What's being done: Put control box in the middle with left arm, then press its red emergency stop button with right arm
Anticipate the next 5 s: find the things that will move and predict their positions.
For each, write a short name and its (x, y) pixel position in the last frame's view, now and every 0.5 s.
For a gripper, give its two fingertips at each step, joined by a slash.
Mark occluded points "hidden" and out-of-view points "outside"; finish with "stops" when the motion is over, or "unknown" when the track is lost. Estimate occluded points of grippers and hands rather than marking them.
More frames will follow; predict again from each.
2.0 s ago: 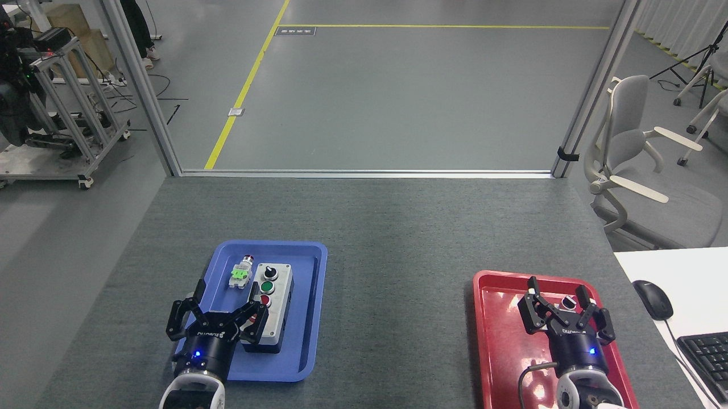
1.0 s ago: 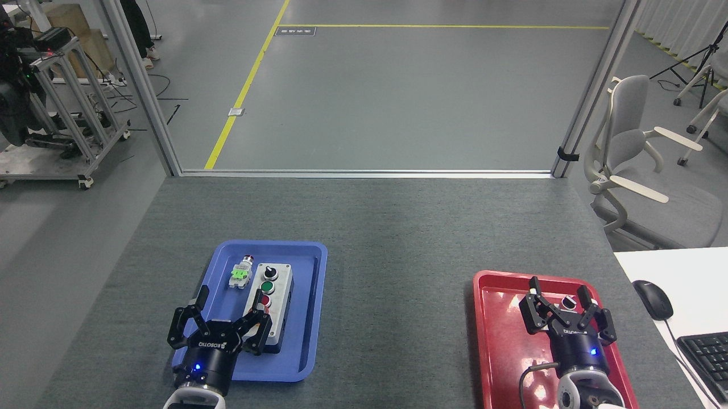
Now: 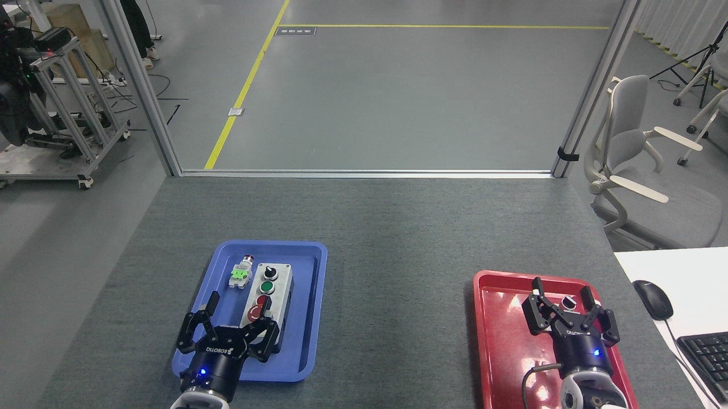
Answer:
grey control box with buttons: (267, 306) (267, 306) (267, 306) (267, 306) (266, 304) (265, 304) (265, 302) (274, 295) (323, 299) (350, 308) (359, 317)
robot's left gripper: (216, 292)/(264, 295) (218, 292)/(264, 295) (237, 309)/(282, 313) (244, 322)/(288, 324) (235, 314)/(280, 314) (233, 315)/(278, 314) (248, 314)/(270, 314) (263, 305)/(268, 305) (320, 305)/(323, 306) (340, 323)/(342, 323) (360, 323)/(360, 323)
robot's right gripper: (581, 285)/(536, 279) (581, 285)/(536, 279) (580, 285)/(536, 278) (581, 285)/(536, 279) (584, 285)/(539, 278) (583, 286)/(539, 279) (583, 285)/(539, 278) (584, 285)/(540, 277) (584, 286)/(540, 277) (589, 286)/(544, 277) (598, 286)/(553, 277)

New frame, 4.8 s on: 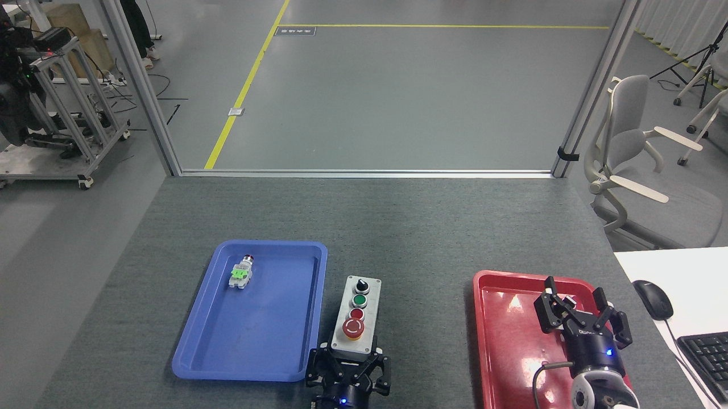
robot's left gripper: (352, 328)/(352, 328) (358, 324)/(358, 324) (352, 325)/(352, 325) (337, 331)/(365, 329) (328, 340)/(373, 335) (329, 331)/(376, 324) (253, 290)/(302, 282) (150, 262)/(196, 256) (129, 271)/(174, 271) (134, 271)/(178, 272) (148, 273)/(190, 274)
robot's right gripper: (595, 286)/(550, 277) (600, 284)/(555, 275) (599, 285)/(554, 276) (599, 285)/(554, 276) (600, 284)/(555, 275) (588, 272)/(575, 269) (499, 247)/(499, 247) (368, 275)/(368, 275) (357, 307)/(357, 307) (359, 309)/(359, 309) (344, 316)/(344, 316)

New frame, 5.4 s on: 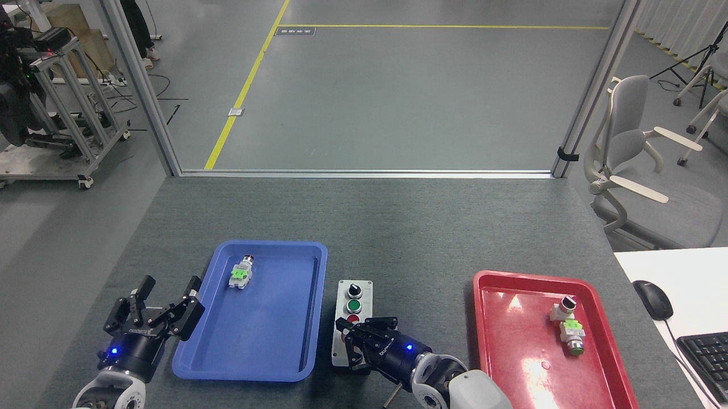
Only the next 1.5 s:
robot's left gripper: (151, 276)/(193, 275) (156, 279)/(198, 280) (173, 271)/(220, 272) (180, 277)/(227, 279)
robot's right gripper: (338, 327)/(338, 327) (372, 296)/(340, 319) (467, 236)/(435, 243) (551, 271)/(510, 270)

